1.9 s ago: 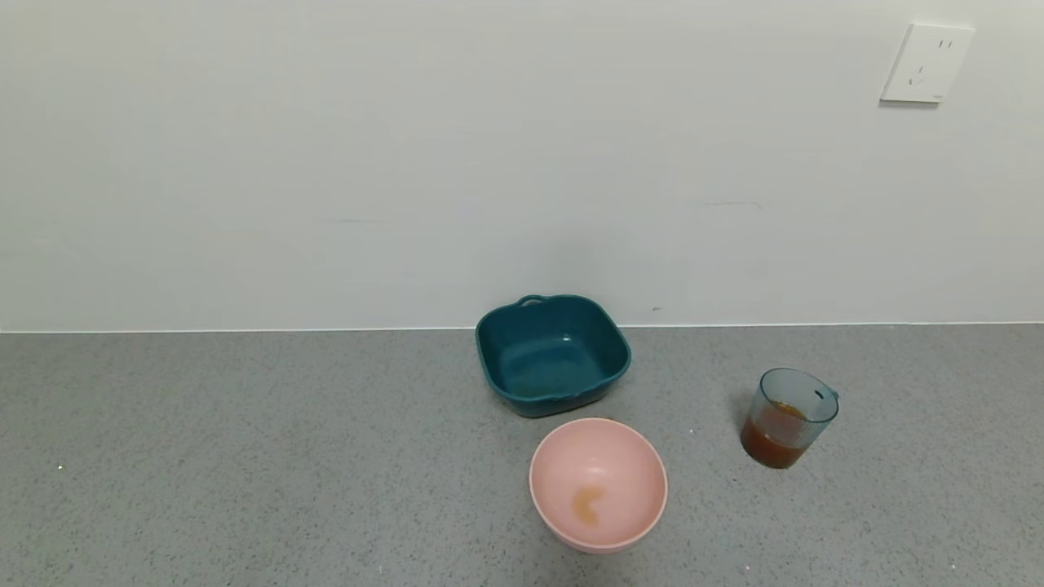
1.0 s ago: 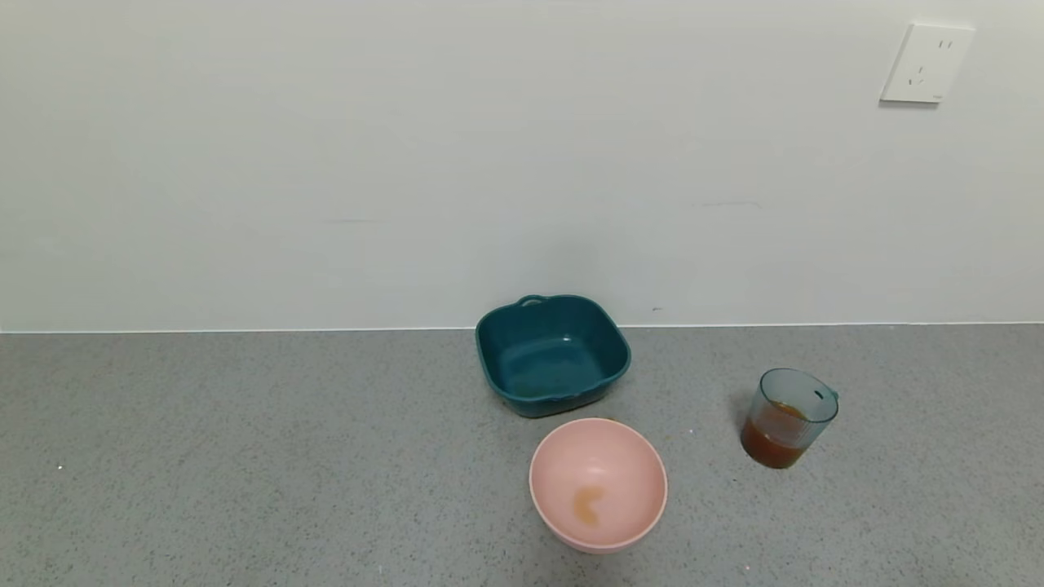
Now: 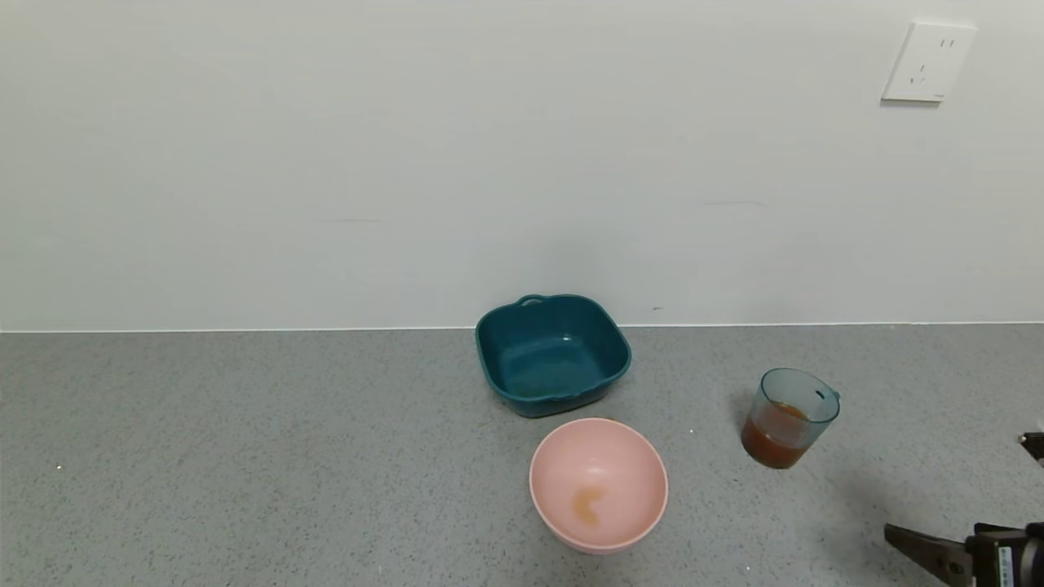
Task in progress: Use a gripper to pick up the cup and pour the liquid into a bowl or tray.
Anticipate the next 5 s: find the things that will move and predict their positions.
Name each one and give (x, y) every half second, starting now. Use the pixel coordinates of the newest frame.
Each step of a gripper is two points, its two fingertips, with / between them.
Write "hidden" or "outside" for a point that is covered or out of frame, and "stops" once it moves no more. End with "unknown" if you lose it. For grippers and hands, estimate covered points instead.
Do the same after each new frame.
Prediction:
translucent teal cup: (788, 417) (788, 417) (788, 417) (788, 417) (788, 417) (788, 417) (788, 417) (787, 416) (793, 415) (788, 396) (772, 377)
robot's right gripper: (896, 535)/(985, 533) (833, 509)/(912, 504) (796, 465)/(868, 462) (776, 435)/(844, 433) (760, 432)/(825, 429) (754, 427)/(818, 424) (752, 419)/(815, 416) (759, 419)/(810, 416) (763, 416)/(815, 410) (759, 402)/(814, 394) (739, 385)/(798, 372)

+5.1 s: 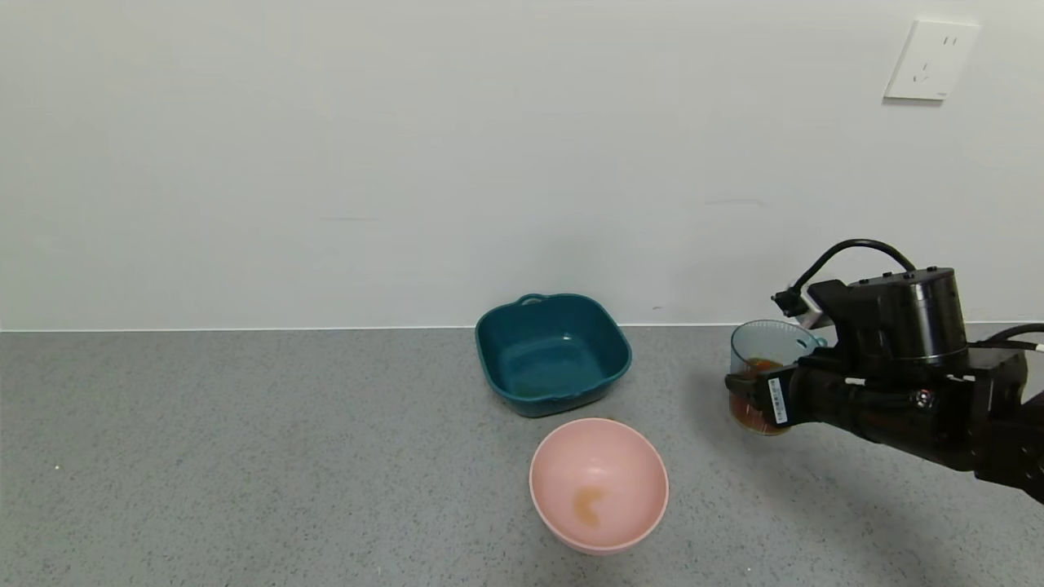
translucent teal cup: (770, 375) (751, 363) (722, 365) (699, 370) (686, 374) (680, 378) (678, 382) (677, 387) (679, 388) stops
robot's right gripper: (737, 382)/(796, 369) (719, 372)/(781, 353) (697, 375)/(759, 345) (679, 386)/(735, 343) (677, 396)/(723, 343) (675, 406)/(714, 349) (679, 413)/(711, 352) (677, 425)/(702, 363) (688, 425)/(705, 361) (684, 428)/(691, 360) (689, 418)/(686, 350)

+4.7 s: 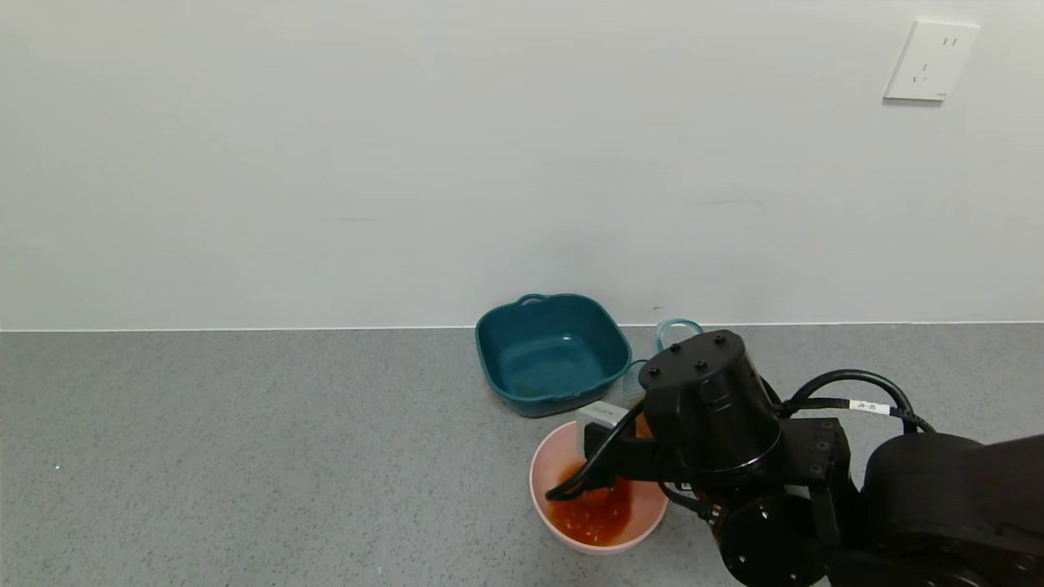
translucent teal cup: (680, 385) (689, 383) (691, 382) (690, 381) (687, 371) (699, 358) (778, 358) (813, 378) (845, 399) (858, 413) (851, 433)
robot's right gripper: (686, 421)/(689, 353) (696, 416)/(688, 346) (701, 416)/(684, 347) (699, 418)/(680, 349) (683, 403)/(676, 332) (690, 392)/(706, 318) (759, 389)/(808, 322) (770, 408)/(839, 369) (806, 414)/(874, 389) (821, 419)/(891, 411) (807, 437)/(870, 432)

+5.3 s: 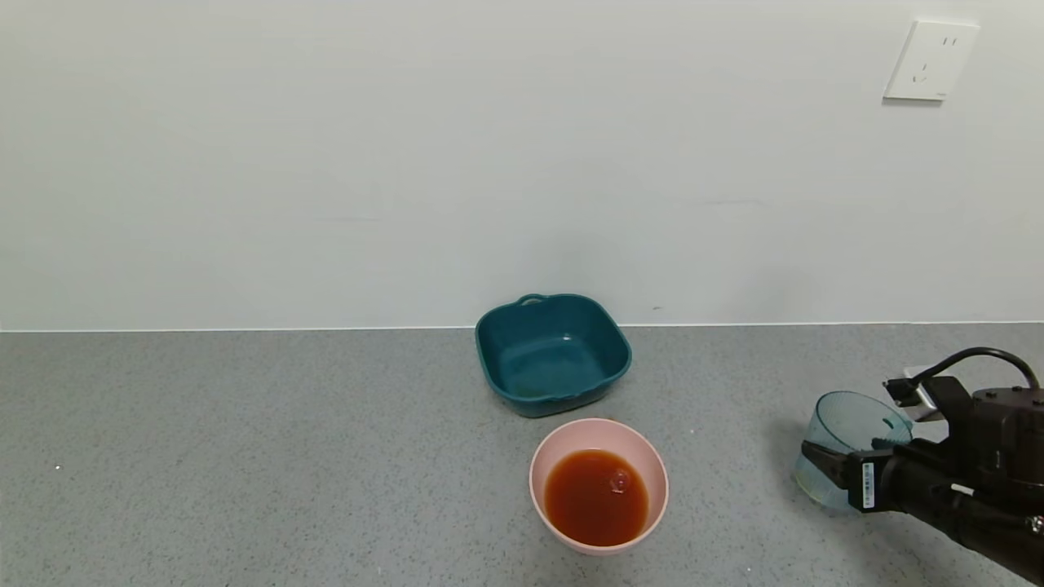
robot's right gripper: (814, 448)/(875, 444) (824, 460)/(885, 458) (818, 461)/(885, 459) (811, 462)/(884, 459) (817, 463)/(893, 459) (836, 472)/(917, 466) (888, 469)/(980, 457) (1000, 508)/outside outside outside outside

